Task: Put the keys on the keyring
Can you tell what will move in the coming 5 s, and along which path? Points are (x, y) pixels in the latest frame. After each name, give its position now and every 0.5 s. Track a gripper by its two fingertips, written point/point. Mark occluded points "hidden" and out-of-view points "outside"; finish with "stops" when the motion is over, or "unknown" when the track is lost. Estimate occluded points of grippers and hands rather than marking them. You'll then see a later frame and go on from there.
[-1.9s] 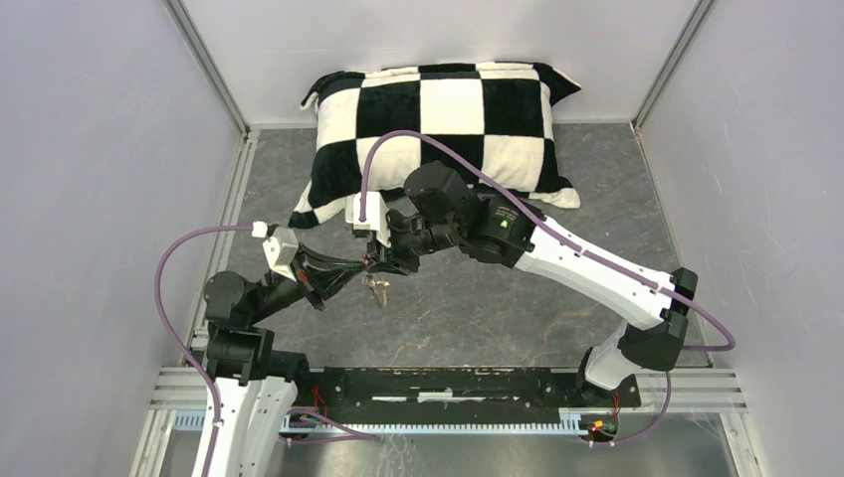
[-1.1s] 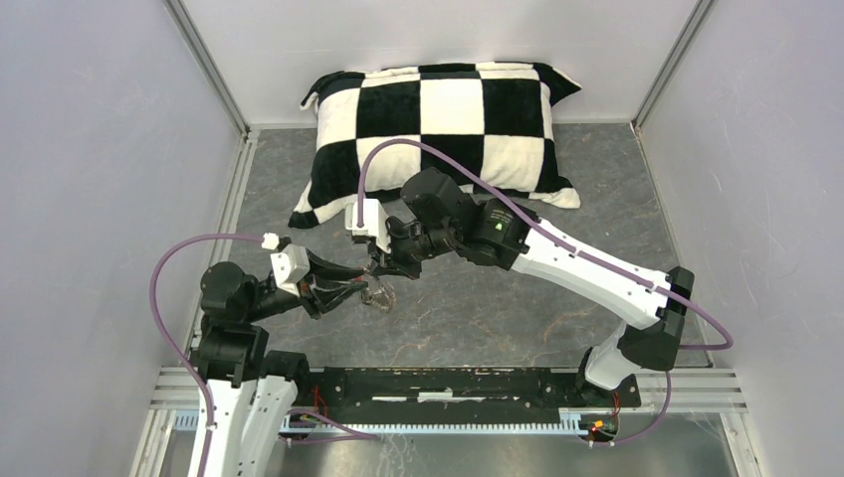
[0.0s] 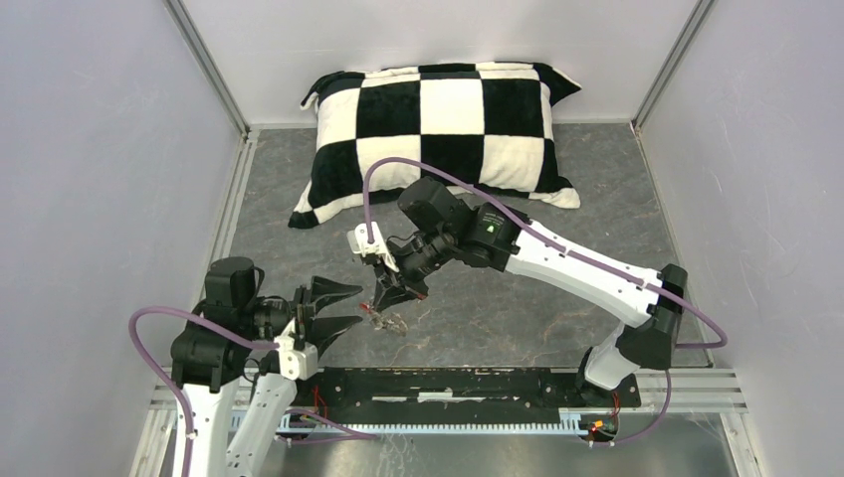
large keyring with red grip and keys: (382, 318) (367, 327) (370, 319) (374, 312) (373, 320) (371, 327) (371, 331) (372, 325) (371, 307) (376, 292) (376, 299)
robot's left gripper: (362, 290)/(362, 316) (364, 307)/(362, 323) (362, 315)/(362, 321) (359, 296)/(360, 312) (363, 294)/(361, 313) (362, 305)/(361, 315) (360, 310)/(360, 312) (360, 310)/(360, 310) (360, 309)/(360, 309) (356, 296)/(358, 310) (361, 264)/(364, 280)
robot's right gripper: (375, 307)/(375, 307) (364, 306)/(364, 306) (364, 301)/(364, 301) (372, 300)/(372, 300) (372, 310)/(372, 310) (363, 309)/(363, 309) (365, 306)/(365, 306) (367, 303)/(367, 303) (366, 290)/(366, 290) (368, 272)/(368, 272) (376, 281)/(376, 281)

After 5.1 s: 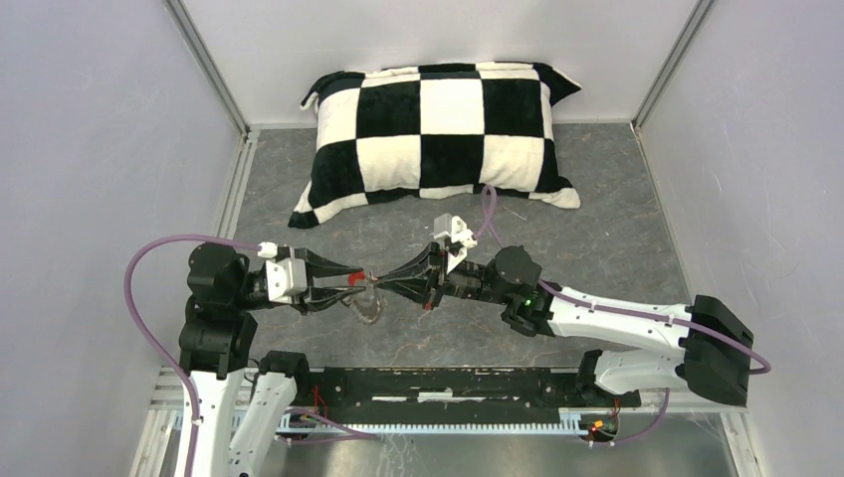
large keyring with red grip and keys: (363, 298) (377, 296) (385, 302) (382, 298) (380, 294) (378, 295) (378, 299) (379, 302) (377, 301) (366, 299) (369, 302)
robot's right gripper: (375, 280)/(375, 280) (373, 279)/(373, 279) (369, 283)/(369, 283) (370, 284)/(371, 282) (366, 278)/(369, 252) (373, 293)/(372, 277) (365, 287)/(364, 276) (365, 282)/(365, 282) (375, 288)/(375, 288) (369, 280)/(369, 280) (367, 279)/(367, 279)

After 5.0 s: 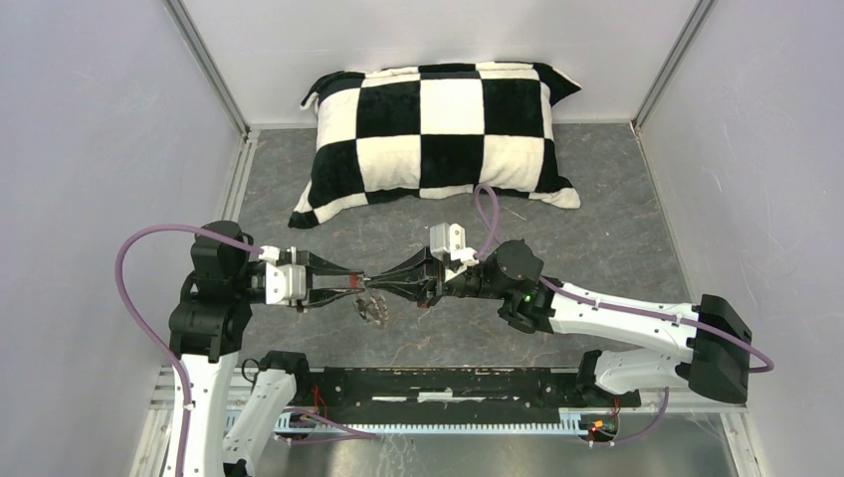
large keyring with red grip and keys: (369, 302) (371, 301) (372, 301) (375, 299) (376, 301) (377, 305) (374, 304) (371, 302) (383, 283) (389, 283) (370, 300)
robot's right gripper: (367, 278)/(367, 278) (367, 279)/(367, 279) (364, 286)/(365, 270) (368, 281)/(367, 261) (374, 287)/(372, 271) (366, 279)/(365, 278) (366, 280)/(365, 272) (365, 278)/(365, 278) (384, 259)/(384, 259) (379, 270)/(379, 270) (375, 274)/(375, 274)

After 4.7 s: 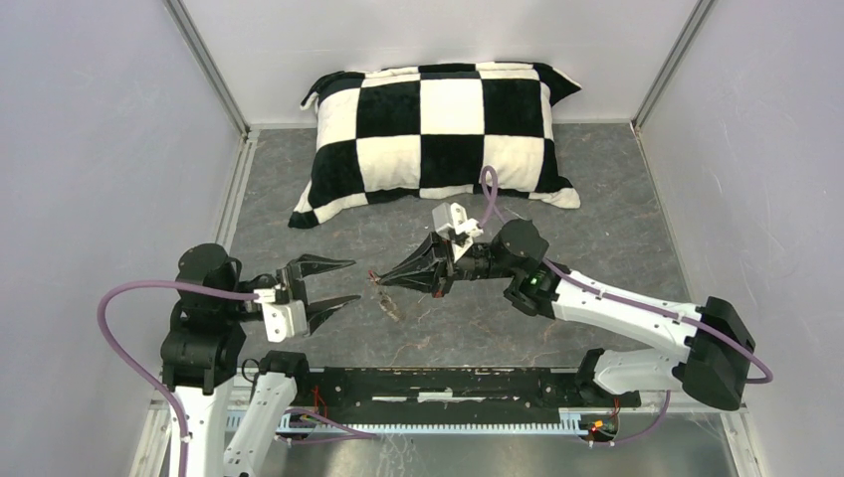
large keyring with red grip and keys: (384, 296) (366, 300) (373, 297) (378, 300) (377, 303) (363, 314) (370, 314) (376, 314) (377, 321) (377, 311) (388, 313)
robot's left gripper: (356, 263)/(360, 293) (357, 270)/(360, 290) (357, 275)/(359, 293) (357, 288)/(357, 288) (356, 290)/(357, 292) (355, 281)/(356, 295) (356, 292)/(356, 292) (354, 296)/(354, 296) (355, 301)/(355, 301) (352, 284)/(355, 302) (363, 255)/(368, 292)
robot's right gripper: (379, 277)/(379, 277) (372, 276)/(372, 276) (365, 281)/(365, 281) (363, 284)/(363, 284) (363, 286)/(363, 286) (365, 290)/(365, 290) (365, 291)/(365, 291) (365, 291)/(365, 291) (357, 293)/(357, 293) (370, 289)/(370, 289) (380, 280)/(380, 280)

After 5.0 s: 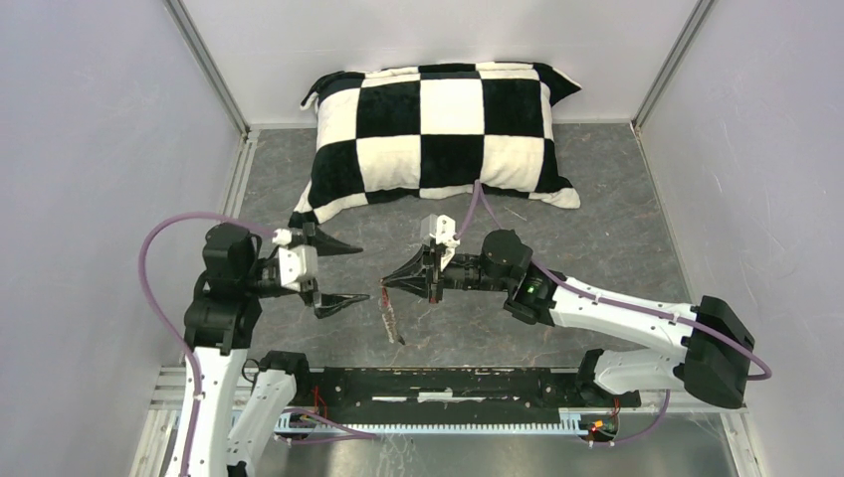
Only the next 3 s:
large keyring with red grip and keys: (389, 314) (404, 304) (419, 294) stops
robot's left gripper: (363, 251)/(369, 293) (344, 217)/(368, 242) (330, 217)/(360, 233) (320, 215)/(350, 228) (317, 232)/(346, 240) (307, 231)/(338, 237) (304, 217)/(336, 221)
robot's right gripper: (383, 279)/(383, 279) (393, 269)/(393, 269) (449, 276)/(450, 273) (476, 258)/(505, 241) (573, 261)/(610, 265) (583, 241)/(621, 248) (571, 234)/(609, 236)

